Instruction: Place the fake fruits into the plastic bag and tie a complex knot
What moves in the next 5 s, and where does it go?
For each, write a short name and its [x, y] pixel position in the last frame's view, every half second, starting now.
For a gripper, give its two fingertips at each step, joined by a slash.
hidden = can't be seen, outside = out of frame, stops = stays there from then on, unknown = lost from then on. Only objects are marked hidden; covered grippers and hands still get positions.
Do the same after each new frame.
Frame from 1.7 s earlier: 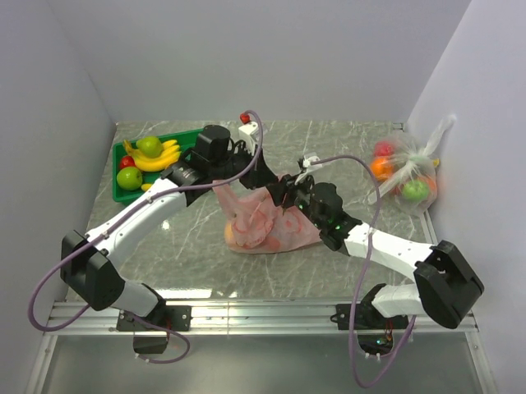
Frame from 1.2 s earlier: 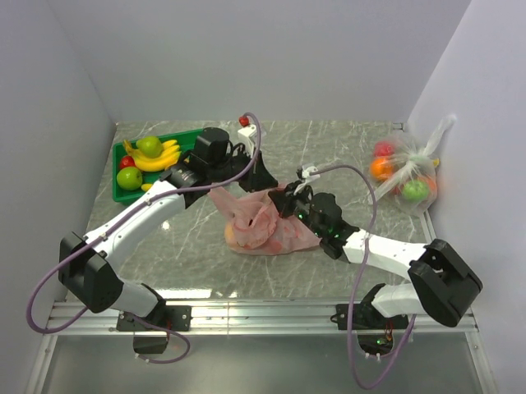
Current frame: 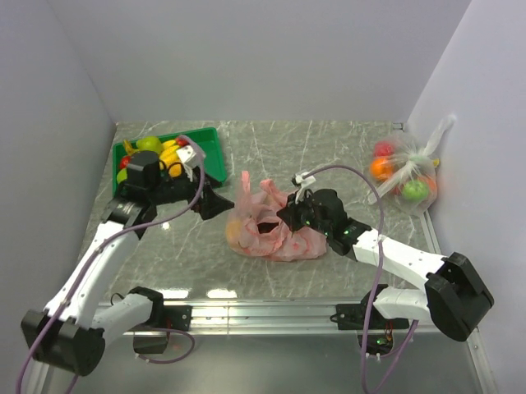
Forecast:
robot's left gripper: [220, 183]/[233, 203] [234, 192]/[244, 211] [263, 213]/[263, 213] [262, 225]/[262, 225] [263, 217]/[263, 217] [271, 211]/[271, 212] [274, 210]/[272, 220] [265, 207]/[264, 225] [265, 207]/[265, 220] [271, 213]/[271, 213] [279, 209]/[279, 209]
robot's right gripper: [278, 212]/[278, 212] [280, 211]/[280, 211] [275, 208]/[275, 208] [277, 217]/[290, 207] [281, 208]/[281, 208] [278, 218]/[278, 218] [276, 218]/[276, 218] [275, 223]/[283, 210] [287, 217]/[293, 209] [284, 209]/[284, 209] [278, 217]/[280, 213]

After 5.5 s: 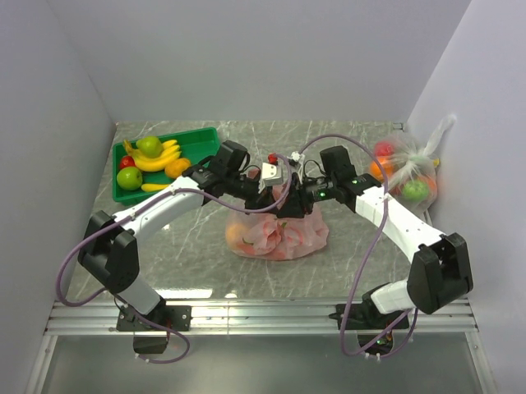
robot's left gripper: [279, 212]/[279, 212] [273, 213]/[272, 225] [273, 210]/[273, 214] [280, 207]/[280, 207] [261, 187]/[262, 200] [249, 161]/[252, 181] [257, 170]/[257, 188] [256, 185]/[256, 185] [274, 239]/[274, 239] [277, 220]/[277, 220] [280, 223]/[280, 223]
robot's right gripper: [276, 215]/[278, 211] [278, 215]/[278, 215] [277, 215]/[277, 215] [277, 216]/[277, 216] [277, 217]/[277, 217] [278, 218]/[278, 218] [279, 220]/[279, 220] [278, 217]/[278, 217] [279, 212]/[279, 212] [284, 222]/[284, 222] [275, 215]/[278, 216]

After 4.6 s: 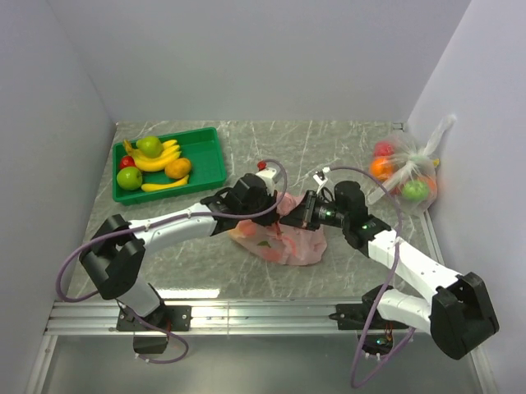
robot's left gripper: [279, 216]/[279, 216] [280, 225]/[280, 225] [284, 226]/[284, 226] [289, 217]/[289, 217] [287, 223]/[287, 223] [287, 224]/[287, 224] [290, 224]/[290, 224] stops
robot's right gripper: [280, 220]/[280, 220] [289, 210]/[294, 210] [293, 212]/[303, 215] [265, 233]/[274, 235] [297, 220]/[303, 213] [285, 219]/[295, 217] [269, 232]/[278, 231] [285, 226]/[295, 220] [300, 209]/[302, 209] [282, 236]/[282, 236] [295, 225]/[303, 222]

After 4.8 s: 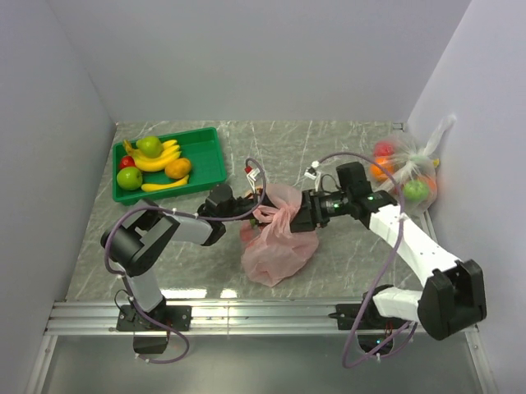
robot's left gripper: [293, 221]/[293, 221] [293, 223]/[293, 223] [298, 227]/[298, 227] [300, 230]/[300, 230] [300, 229]/[300, 229] [301, 230]/[301, 230] [299, 227]/[299, 227] [306, 232]/[306, 232] [309, 238]/[309, 238] stops
robot's right gripper: [287, 230]/[293, 227] [292, 219]/[303, 217] [270, 222]/[280, 222] [267, 224]/[278, 222] [286, 230]/[297, 222] [291, 235]/[295, 232] [281, 232]/[284, 231] [270, 227]/[276, 225] [284, 235]/[293, 226] [309, 234]/[312, 231] [307, 232]/[310, 230]

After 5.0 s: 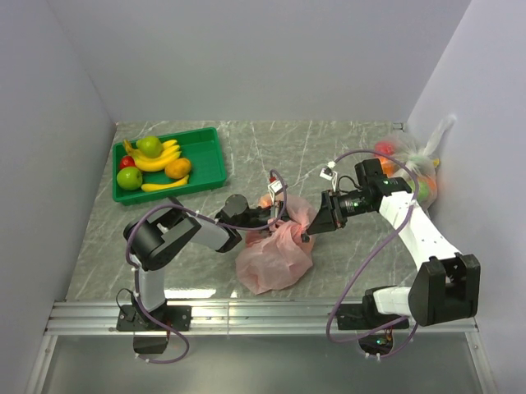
robot's left gripper: [310, 239]/[310, 239] [310, 239]/[310, 239] [306, 237]/[306, 237] [305, 237]/[305, 237] [306, 237]/[306, 237] [301, 237]/[301, 237] [306, 238]/[306, 238] [307, 238]/[307, 238] [278, 223]/[279, 225] [255, 218]/[257, 230] [268, 229]/[268, 243]
robot's right gripper: [307, 231]/[309, 230] [308, 230]/[308, 230] [310, 229]/[310, 229] [308, 230]/[310, 229] [306, 232]/[306, 231] [307, 231]/[307, 231] [305, 233]/[307, 230] [303, 235]/[304, 233] [304, 234]/[304, 234] [297, 229]/[297, 229] [293, 228]/[293, 228]

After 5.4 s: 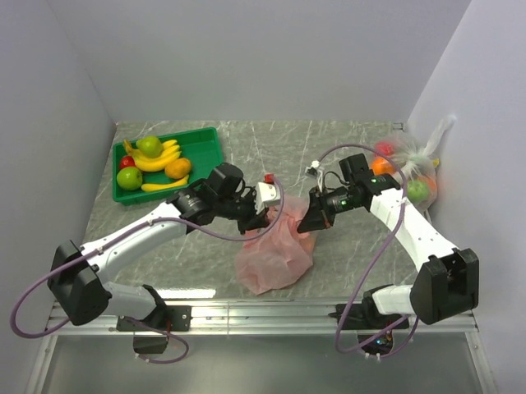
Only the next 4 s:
pink plastic bag with fruit: [276, 245] [274, 231] [276, 232] [275, 234] [279, 218] [284, 189] [283, 196] stops
robot's left gripper: [269, 224]/[269, 224] [229, 216]/[229, 216] [219, 222]/[219, 222] [216, 226]/[216, 226] [219, 204]/[219, 204] [225, 165]/[225, 165] [221, 187]/[224, 190] [182, 154]/[205, 163] [174, 190]/[199, 196]
robot's right gripper: [299, 230]/[299, 230] [325, 221]/[325, 221] [334, 231]/[334, 231] [335, 236]/[335, 236] [340, 218]/[340, 218] [348, 180]/[348, 180] [340, 204]/[345, 202] [350, 179]/[370, 171] [339, 214]/[362, 213]

